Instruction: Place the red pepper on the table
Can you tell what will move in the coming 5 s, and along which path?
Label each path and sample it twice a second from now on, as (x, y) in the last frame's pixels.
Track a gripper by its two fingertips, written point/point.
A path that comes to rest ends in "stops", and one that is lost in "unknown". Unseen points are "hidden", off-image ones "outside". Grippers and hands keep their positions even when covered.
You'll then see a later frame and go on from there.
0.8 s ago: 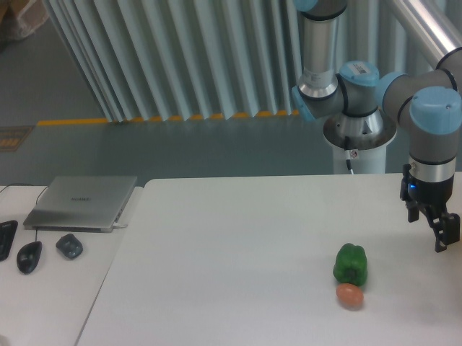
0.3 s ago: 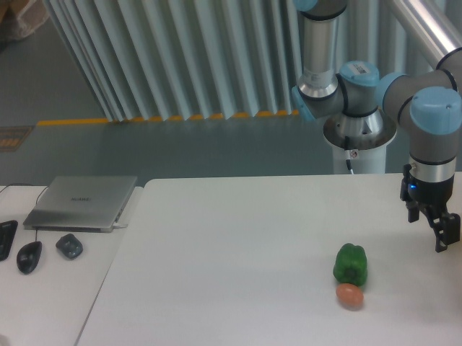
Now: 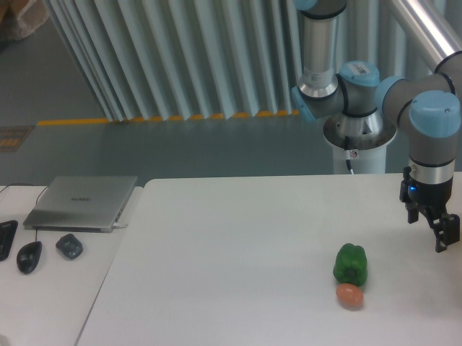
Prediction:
gripper: (442, 249)/(414, 223) (459, 252)/(428, 228) outside outside outside outside outside outside outside outside outside

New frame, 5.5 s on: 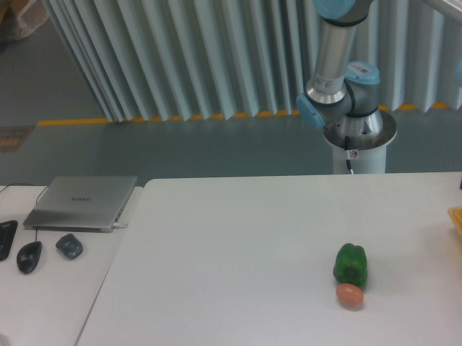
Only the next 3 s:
red pepper: hidden (416, 247) (411, 256) (401, 267) (394, 273) (392, 278) (392, 278)
gripper: outside (433, 246)/(414, 235) (422, 264)/(405, 255) (407, 276)/(390, 266) (406, 277)/(385, 264) (414, 278)/(380, 257) (417, 269)/(383, 247)

